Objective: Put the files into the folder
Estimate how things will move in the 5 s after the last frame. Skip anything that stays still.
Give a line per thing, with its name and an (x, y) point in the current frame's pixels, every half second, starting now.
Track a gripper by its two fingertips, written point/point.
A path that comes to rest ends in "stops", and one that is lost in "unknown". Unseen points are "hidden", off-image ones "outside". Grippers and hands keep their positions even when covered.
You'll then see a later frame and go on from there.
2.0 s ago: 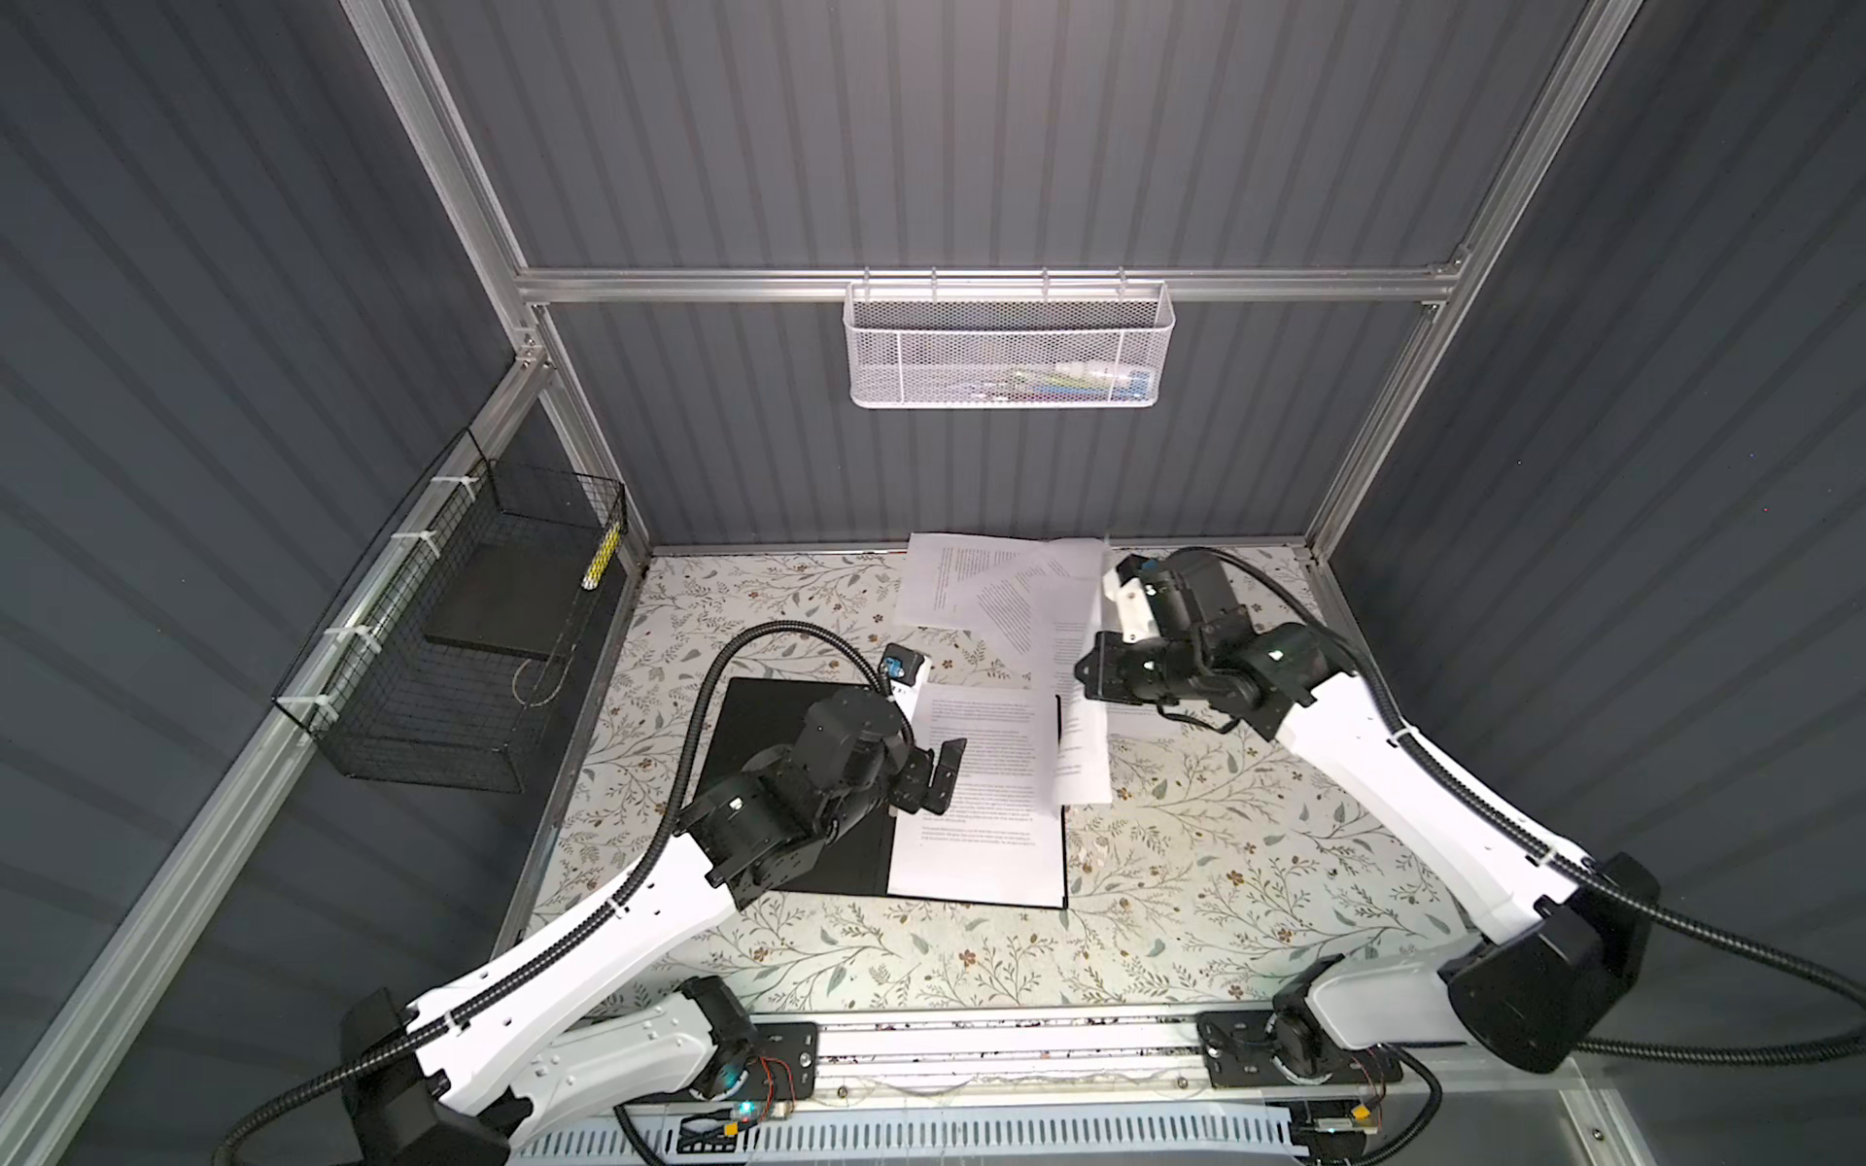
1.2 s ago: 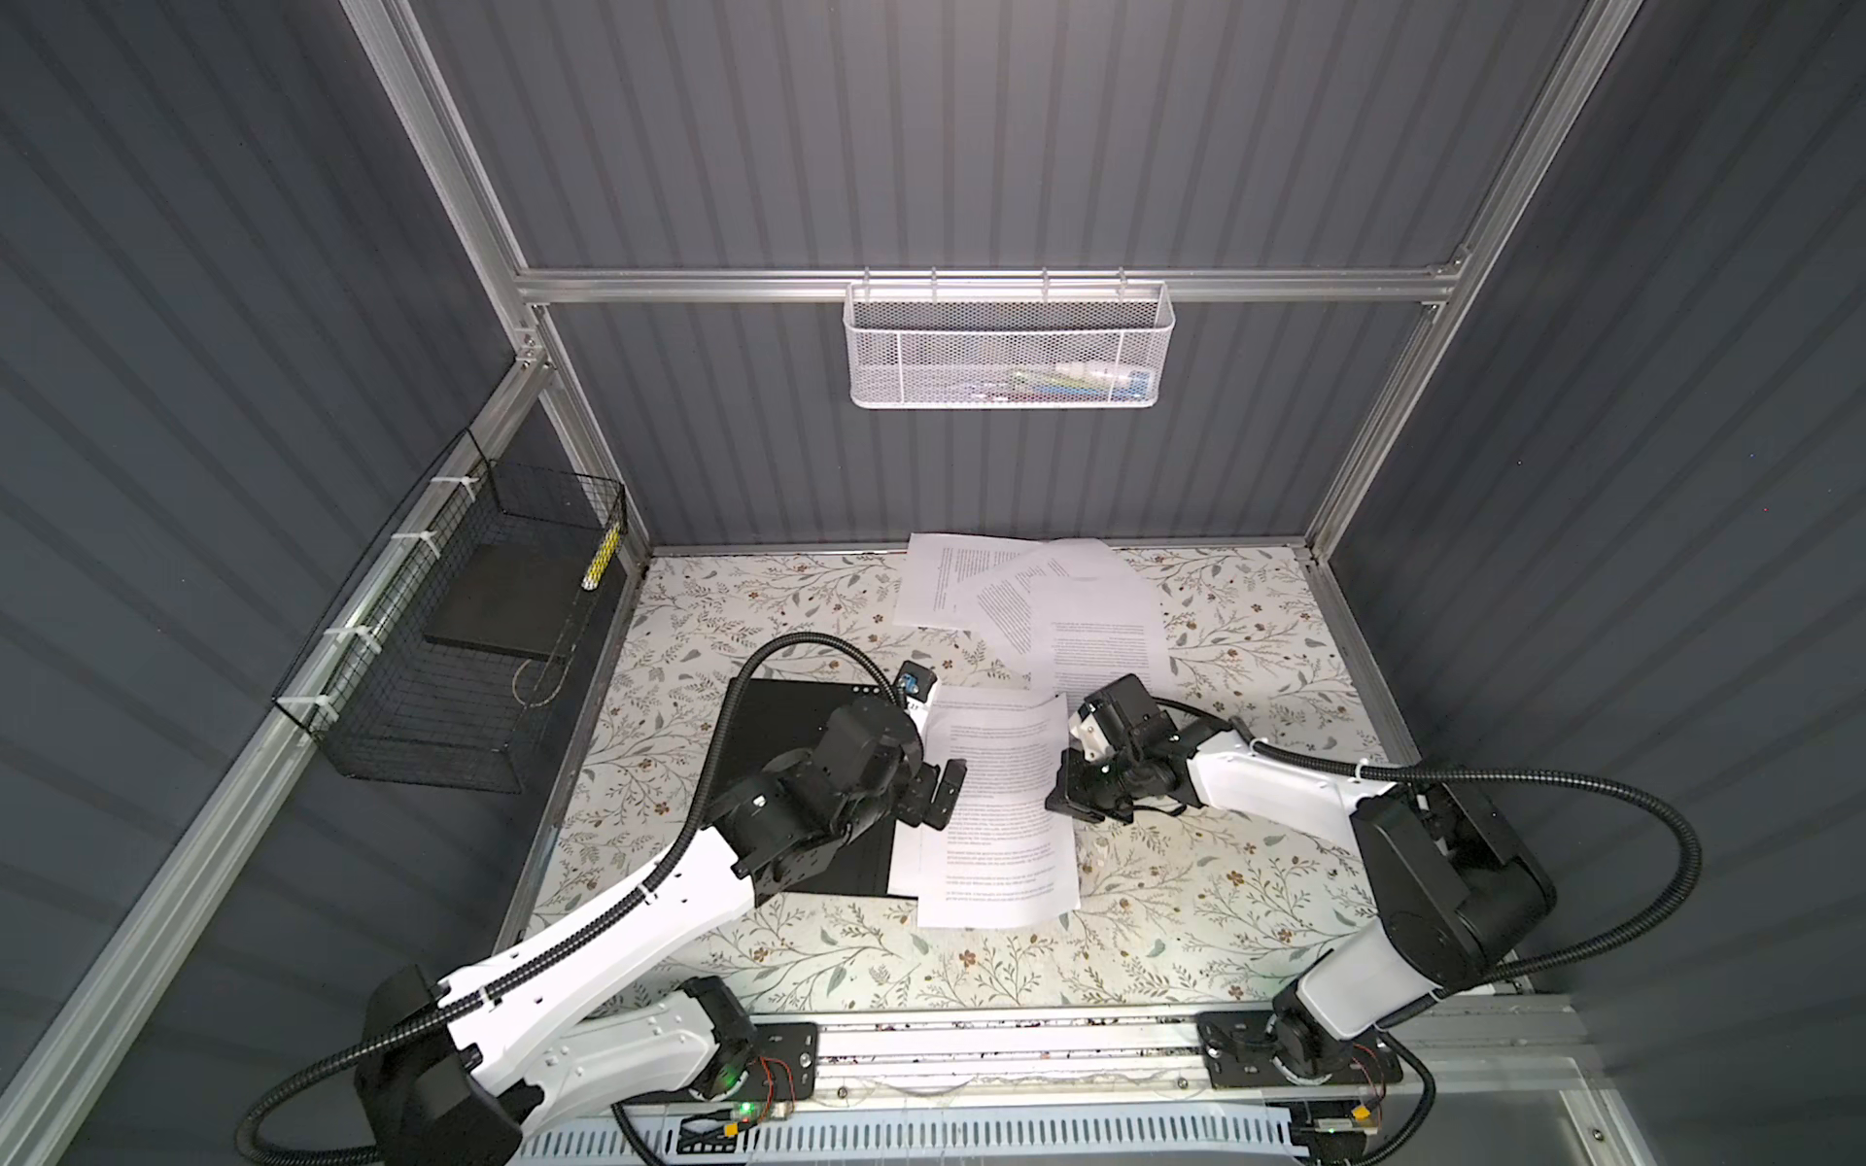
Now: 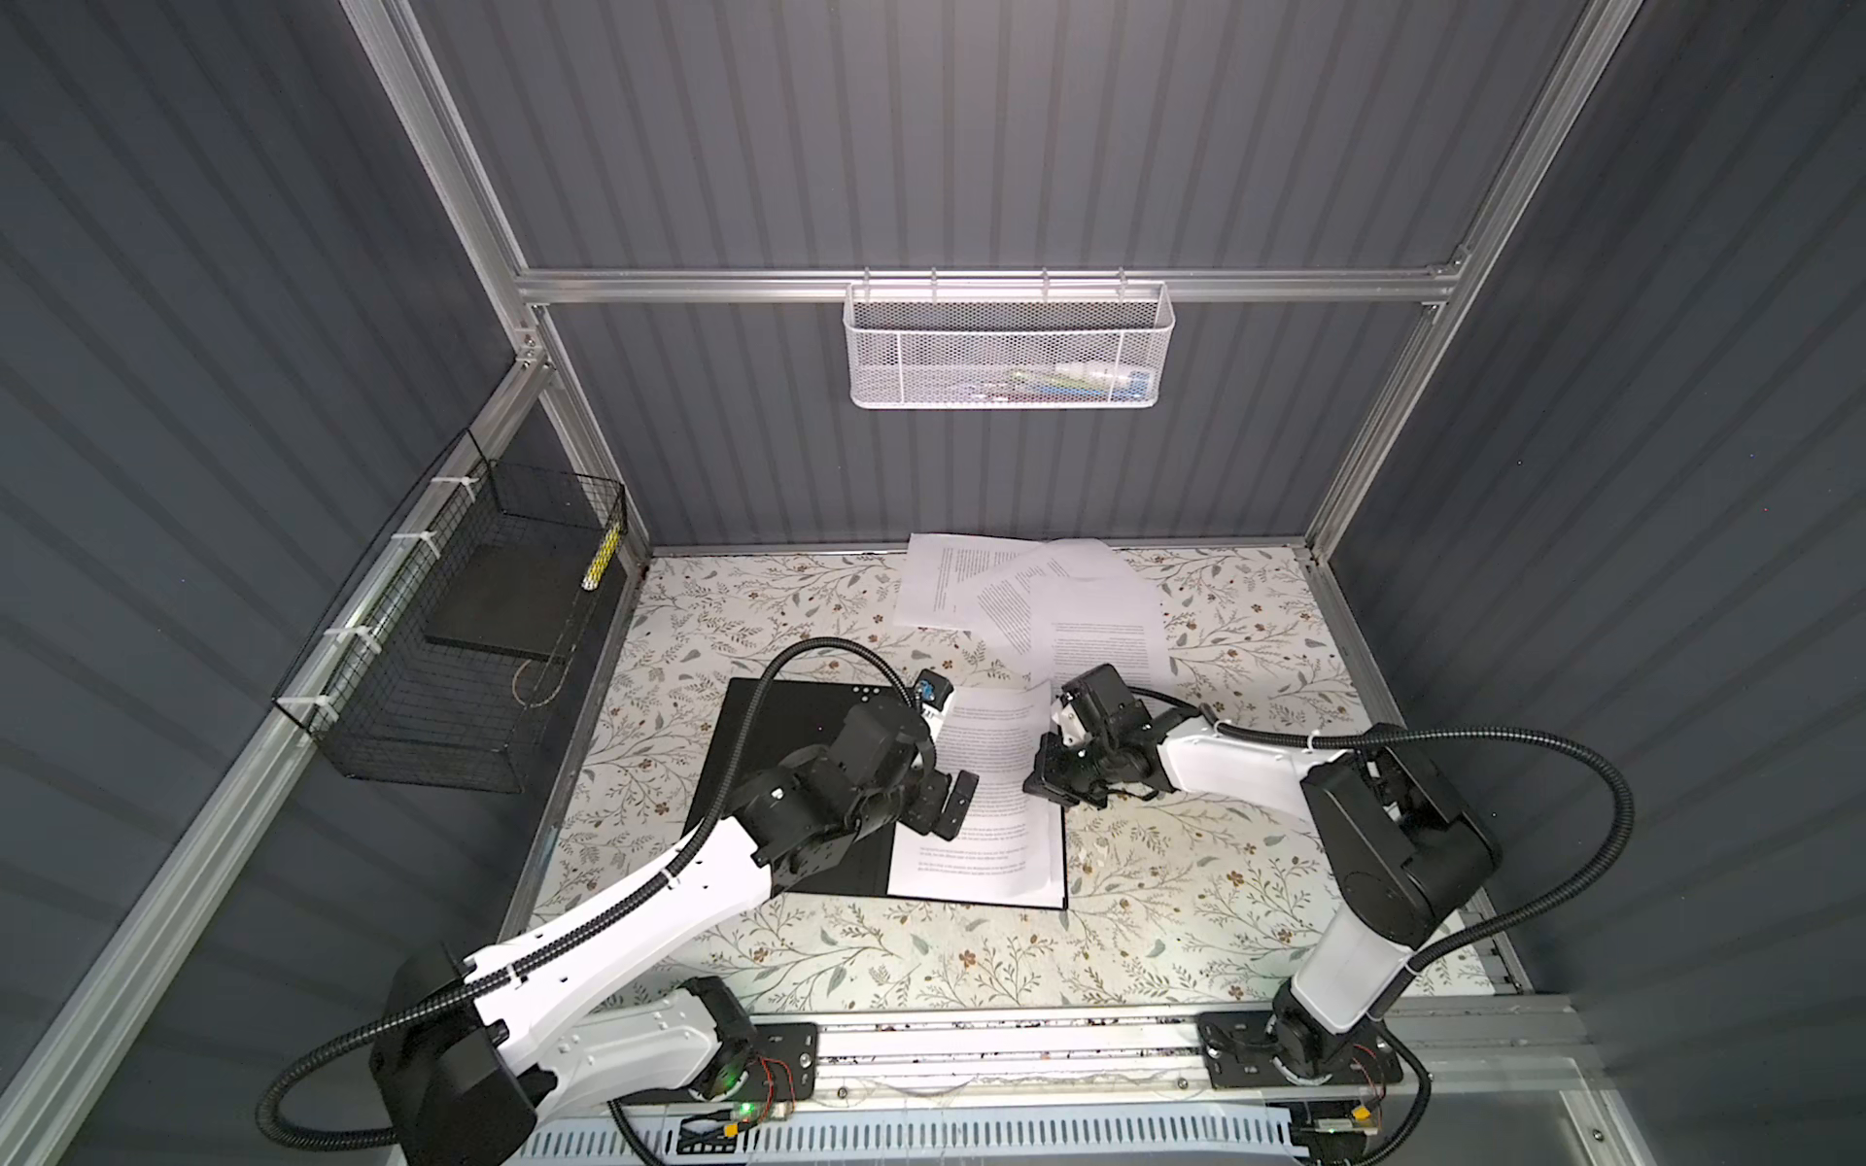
printed white paper sheet: (1099, 627) (1099, 627) (1099, 627) (1099, 627) (1099, 627) (1099, 627) (1099, 627) (1099, 627) (1104, 638) (1117, 665) (1141, 683)
robot's right gripper: (1023, 788)/(1025, 789) (1020, 789)/(1022, 790) (1020, 790)/(1022, 791) (1018, 786)/(1020, 787) (1018, 788)/(1021, 789) (1012, 780)/(1030, 787) (1022, 778)/(1048, 786) (1026, 768)/(1067, 779) (1057, 666)/(1114, 694) (1050, 668)/(1102, 701) (1121, 699)/(1168, 745)

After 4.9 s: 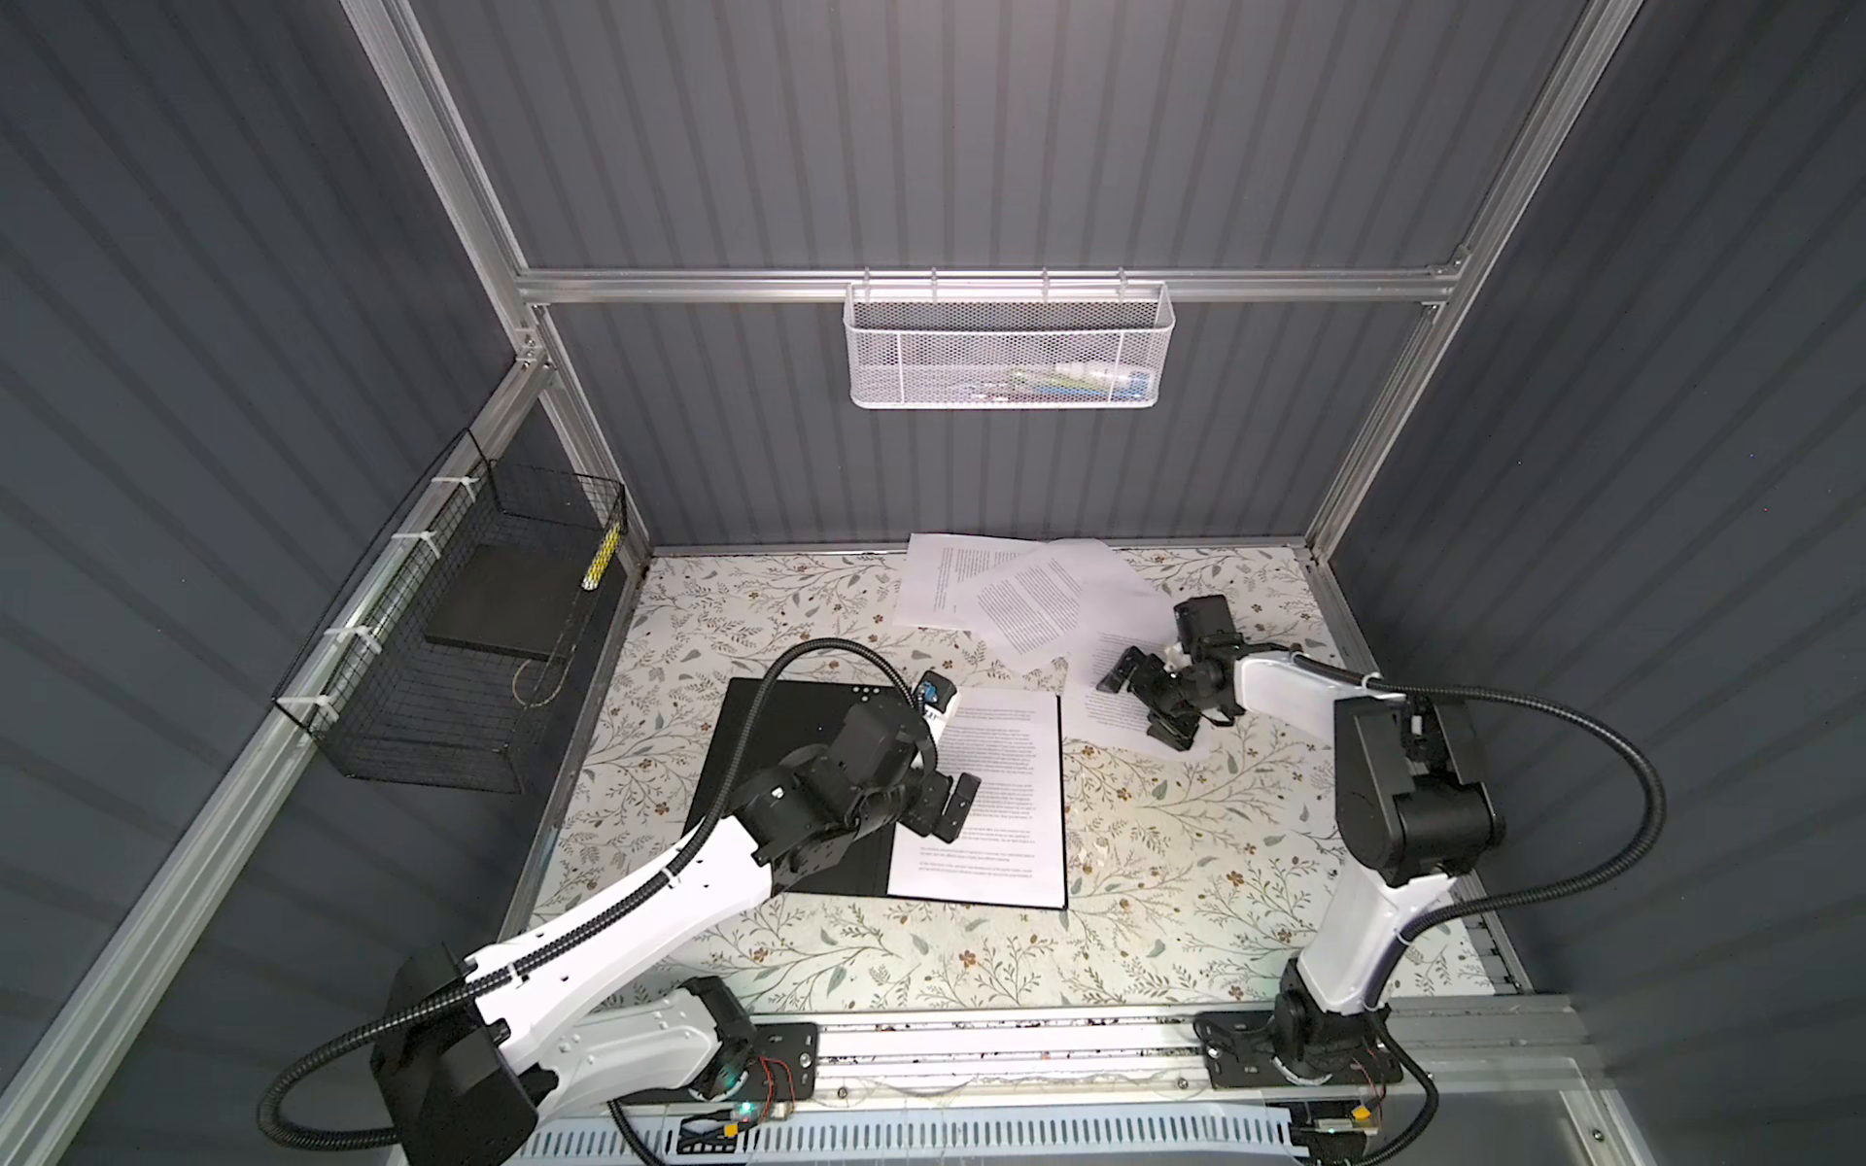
printed white paper sheet: (1131, 679) (1181, 700) (1190, 703) (1195, 703) (1190, 758) (1181, 761) (1181, 761) (1172, 768) (1164, 774) (1167, 765) (1170, 757)
robot's left gripper: (906, 743)/(975, 783) (992, 725)/(1057, 759) (1112, 743)/(1168, 765) (1126, 760)/(1179, 779) (1172, 855)/(1227, 889) (1150, 703)/(1202, 717) (1124, 713)/(1174, 732) (1105, 732)/(1159, 749) stops
robot's right gripper: (1099, 687)/(1146, 730) (1189, 744)/(1235, 799) (1206, 752)/(1254, 804) (1213, 767)/(1259, 821) (1227, 766)/(1268, 826) (1239, 770)/(1275, 831) (1223, 790)/(1255, 854) (1187, 790)/(1219, 853) (1186, 821)/(1221, 888) (1159, 837)/(1193, 904) (1162, 795)/(1185, 860)

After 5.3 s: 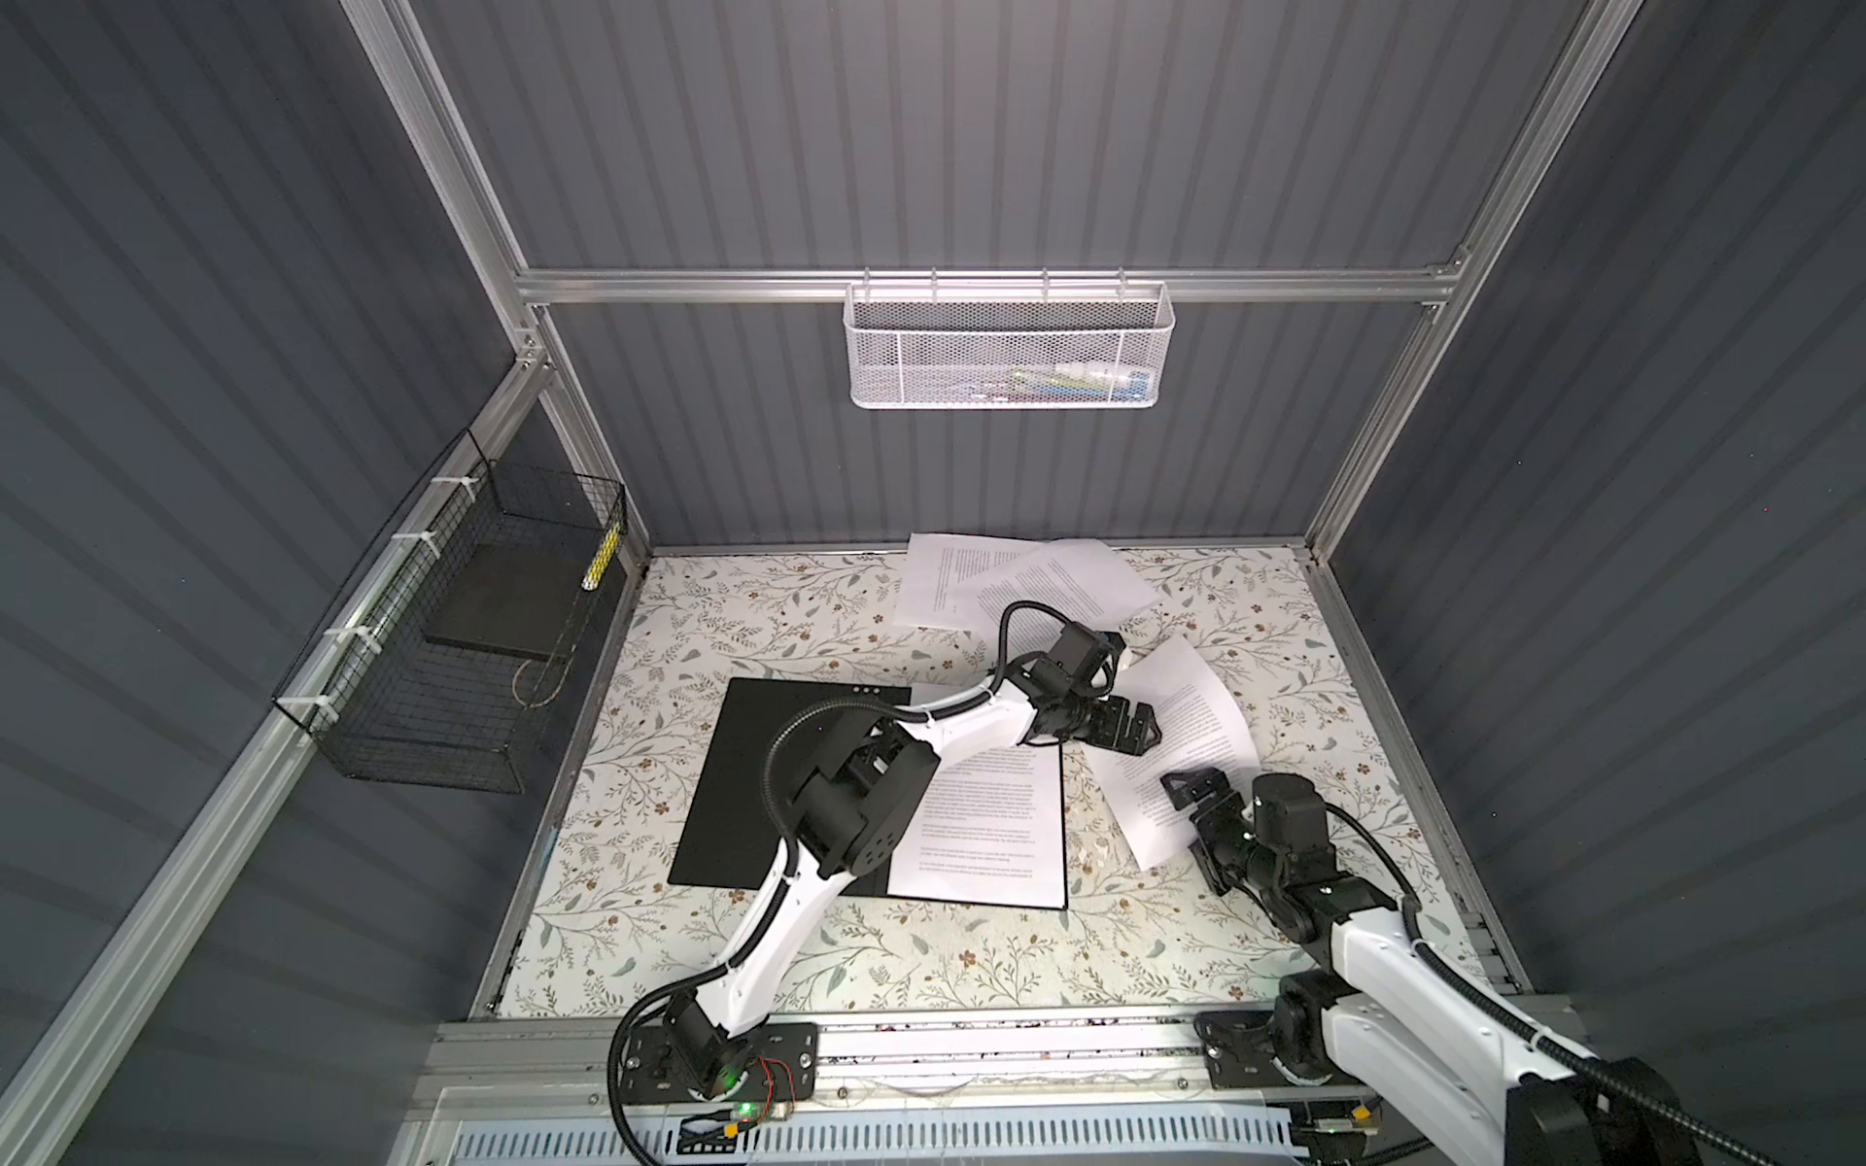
printed white paper sheet: (1172, 752) (1184, 736) (1192, 740) (1197, 741) (1201, 735) (1167, 671) (1075, 675) (1030, 742) (1011, 808) (1005, 785) (986, 780)
robot's left gripper: (1102, 731)/(1159, 742) (1103, 732)/(1160, 743) (1105, 733)/(1162, 744) (1107, 735)/(1164, 744) (1122, 743)/(1176, 751) (1059, 635)/(1121, 647) (895, 655)/(974, 682) (849, 684)/(930, 718) stops
robot's right gripper: (1166, 779)/(1192, 838) (1175, 747)/(1208, 791) (1195, 771)/(1208, 812) (1212, 799)/(1216, 818) (1218, 775)/(1219, 777) (1179, 649)/(1181, 650) (1073, 644)/(1075, 643) (1031, 728)/(1033, 727) (1097, 763)/(1099, 761) (1077, 730)/(1079, 728) (1038, 710)/(1039, 708)

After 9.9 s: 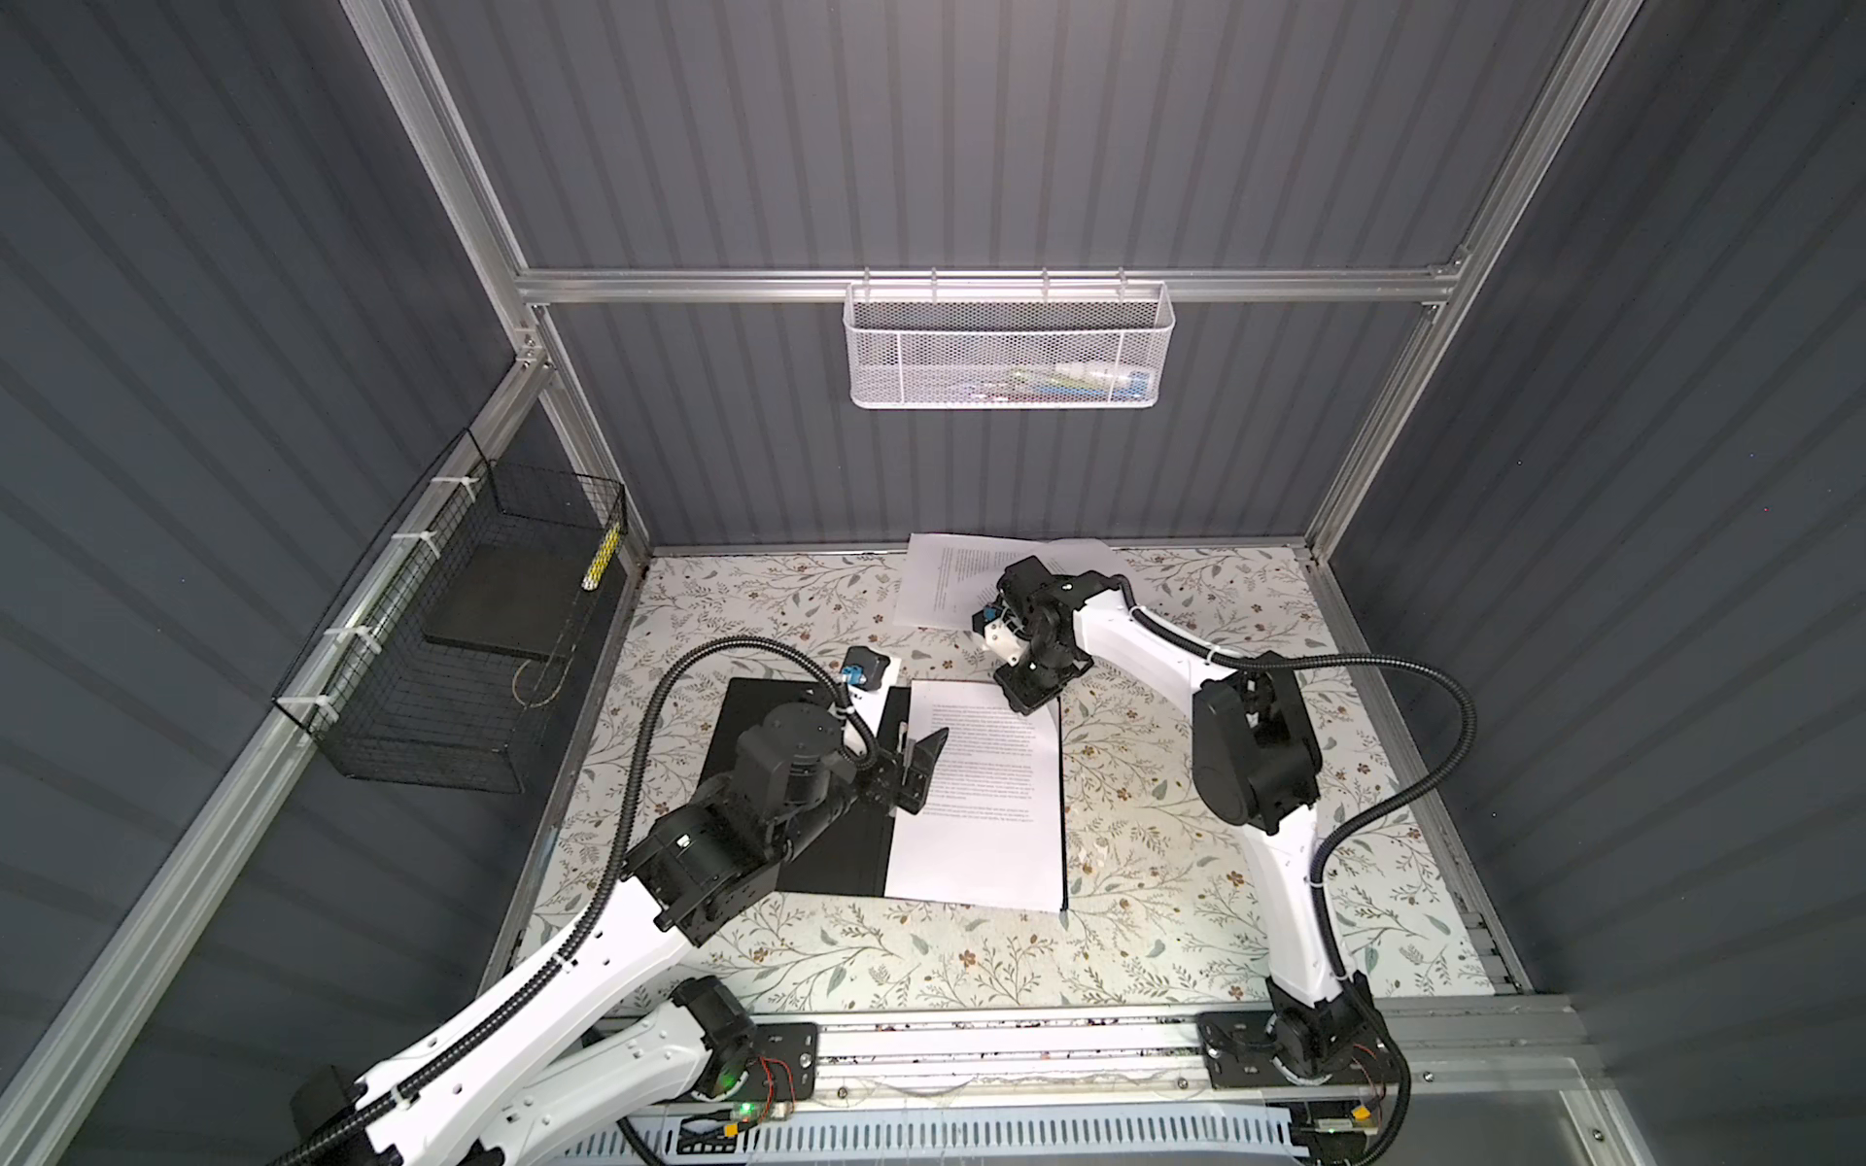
printed white paper sheet: (1055, 603) (1055, 603) (1055, 603) (1055, 603) (1055, 603) (1055, 603) (1055, 603) (1055, 603) (1120, 653) (1176, 703) (1206, 737)
robot's left gripper: (869, 695)/(946, 733) (869, 695)/(946, 733) (869, 695)/(946, 733) (871, 697)/(948, 735) (871, 696)/(948, 735) (871, 696)/(948, 735) (871, 696)/(948, 735) (871, 696)/(947, 735) (870, 696)/(947, 735) (948, 727)/(1012, 769) (1080, 803)/(1139, 837)
robot's right gripper: (1009, 710)/(1015, 706) (992, 708)/(1045, 678) (1024, 605)/(1088, 589) (1050, 596)/(1102, 617) (1024, 610)/(1072, 637) (1047, 618)/(1098, 646) (1039, 584)/(1087, 615) (1033, 595)/(1080, 627) (1116, 637)/(1159, 682) (1192, 689)/(1220, 749) (1221, 701)/(1253, 762)

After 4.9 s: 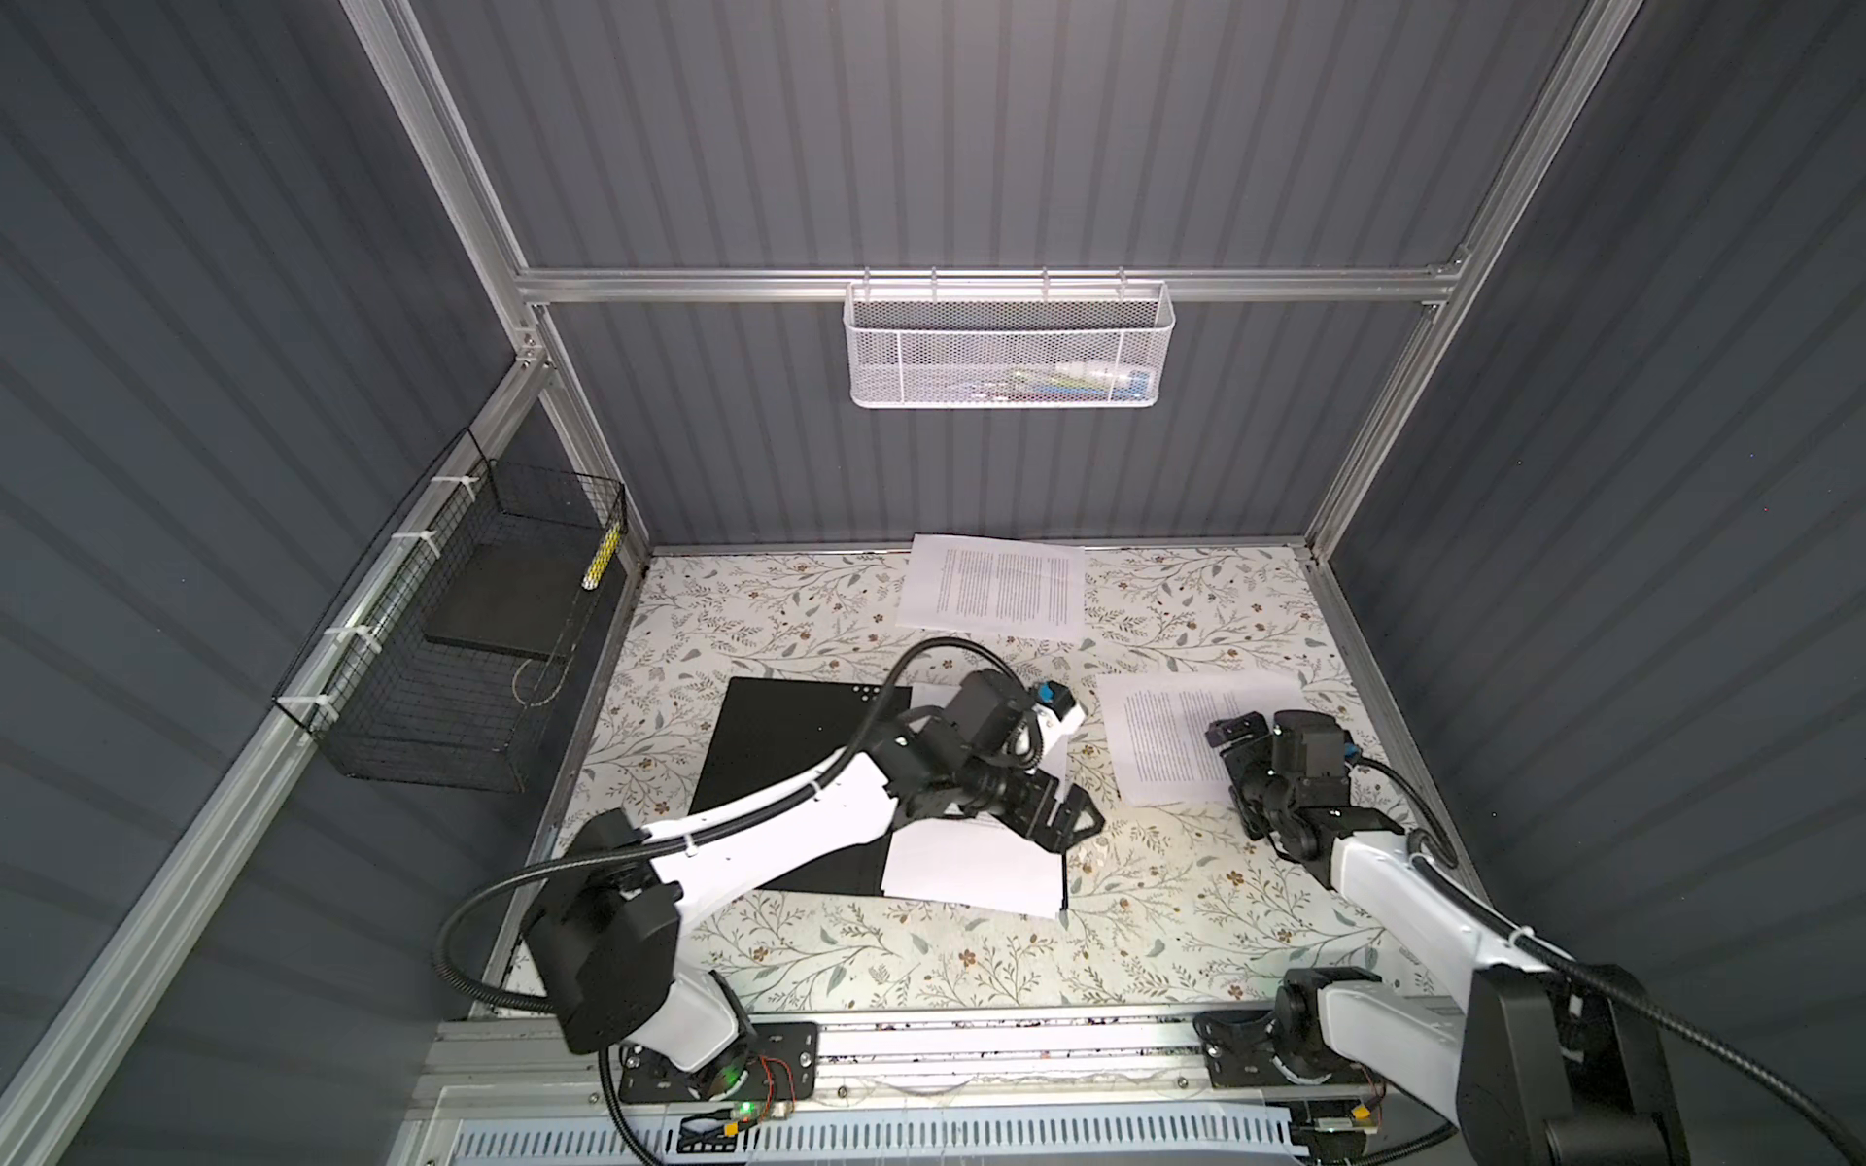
printed white paper sheet: (1204, 737) (1216, 735) (1236, 735) (1214, 766) (1202, 788) (1209, 793) (1213, 793) (1195, 791) (1173, 781) stops
robot's left gripper: (1043, 791)/(1102, 827) (1171, 787)/(1231, 805) (1170, 785)/(1229, 798) (1116, 734)/(1172, 746) (1124, 717)/(1178, 729) (1164, 725)/(1221, 740) (1188, 851)/(1248, 879) (1137, 842)/(1196, 872) (1114, 823)/(1171, 855) stops
robot's right gripper: (1216, 725)/(1242, 790) (1239, 688)/(1271, 744) (1230, 686)/(1266, 743) (1227, 730)/(1260, 794) (1178, 759)/(1216, 823) (1235, 683)/(1271, 737) (1230, 646)/(1268, 696) (1221, 661)/(1263, 709) (1196, 668)/(1246, 709) (1210, 677)/(1265, 715) (1192, 679)/(1247, 713)

